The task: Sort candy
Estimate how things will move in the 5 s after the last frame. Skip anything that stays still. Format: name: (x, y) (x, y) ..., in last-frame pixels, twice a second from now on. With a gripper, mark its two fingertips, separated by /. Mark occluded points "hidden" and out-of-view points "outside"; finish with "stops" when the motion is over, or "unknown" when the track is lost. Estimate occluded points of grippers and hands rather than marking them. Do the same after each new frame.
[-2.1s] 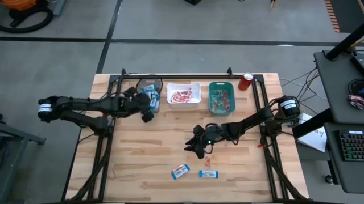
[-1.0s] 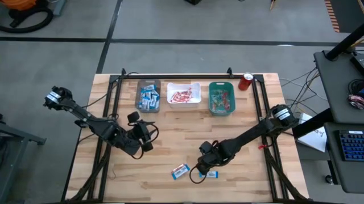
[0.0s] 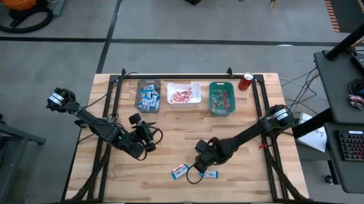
red and white candy roll: (178, 168) (178, 168) (178, 168) (178, 168) (178, 168) (178, 168) (178, 168) (178, 160) (178, 146) (178, 132) (174, 98)
robot's left gripper: (156, 123)/(159, 128) (159, 141)/(160, 146) (162, 142)/(163, 147) (167, 152)/(168, 157) (174, 161)/(174, 167) (176, 161)/(176, 170) (176, 161)/(176, 170) (177, 162)/(177, 169) (175, 162)/(175, 163) (176, 146)/(176, 147) (174, 94)/(175, 95)
robot's right gripper: (202, 156)/(202, 155) (206, 122)/(206, 122) (220, 95)/(221, 95) (219, 101)/(221, 99) (211, 114)/(213, 112) (211, 123)/(213, 121) (211, 123)/(213, 120) (211, 123)/(213, 120) (211, 123)/(213, 120) (211, 121)/(213, 119) (207, 123)/(209, 121)

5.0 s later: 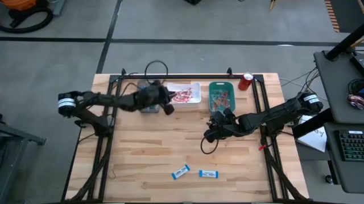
robot's left gripper: (175, 94)/(175, 95) (173, 91)/(175, 95) (180, 117)/(181, 122) (175, 152)/(174, 159) (169, 165)/(166, 172) (171, 162)/(169, 169) (171, 162)/(169, 170) (172, 161)/(170, 168) stops
robot's right gripper: (207, 123)/(209, 121) (207, 124)/(209, 122) (208, 153)/(209, 149) (209, 167)/(209, 164) (209, 178)/(209, 175) (207, 176)/(207, 173) (207, 178)/(207, 174) (211, 183)/(210, 179) (208, 177)/(208, 175) (209, 183)/(210, 173) (209, 179)/(210, 171)

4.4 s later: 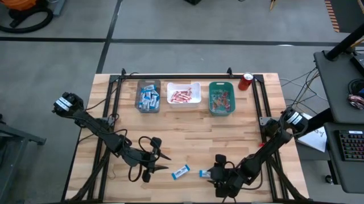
blue and white candy bar: (209, 174) (206, 172) (203, 170) (192, 163) (184, 159) (172, 144) (154, 121) (149, 103) (149, 99) (148, 101) (148, 101)
robot's left gripper: (171, 160)/(169, 167) (172, 159)/(170, 166) (172, 155)/(170, 163) (176, 154)/(174, 162) (178, 153)/(177, 163) (178, 155)/(178, 156) (170, 131)/(170, 131) (144, 95)/(144, 96) (144, 93)/(146, 96) (155, 118)/(157, 123) (151, 140)/(152, 145)
robot's right gripper: (208, 181)/(208, 173) (209, 180)/(210, 171) (209, 175)/(209, 173) (196, 163)/(196, 163) (186, 156)/(186, 156) (186, 157)/(186, 157) (187, 140)/(189, 136) (188, 136)/(191, 131) (185, 144)/(186, 138) (186, 169)/(185, 164) (179, 179)/(178, 170)

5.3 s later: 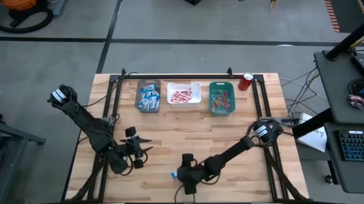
blue and white candy bar: (180, 172) (176, 165) (173, 158) (162, 151) (161, 150) (153, 125) (146, 104) (145, 99) (147, 102) stops
robot's left gripper: (152, 141)/(153, 146) (152, 143)/(153, 148) (157, 153)/(156, 161) (155, 145)/(156, 154) (157, 148)/(157, 150) (157, 137)/(157, 137) (144, 99)/(144, 99) (141, 91)/(143, 93) (149, 105)/(151, 109) (145, 121)/(145, 125) (143, 128)/(142, 131)
robot's right gripper: (180, 179)/(179, 169) (179, 169)/(179, 168) (170, 161)/(170, 160) (161, 151)/(161, 151) (160, 151)/(159, 150) (165, 144)/(165, 137) (175, 132)/(177, 124) (176, 134)/(178, 126) (186, 132)/(186, 126) (203, 126)/(204, 120) (219, 120)/(220, 115)

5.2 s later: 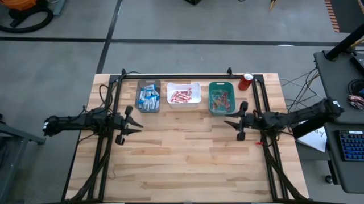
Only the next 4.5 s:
robot's right gripper: (224, 120)/(224, 116) (230, 118)/(231, 115) (231, 118)/(231, 117) stops

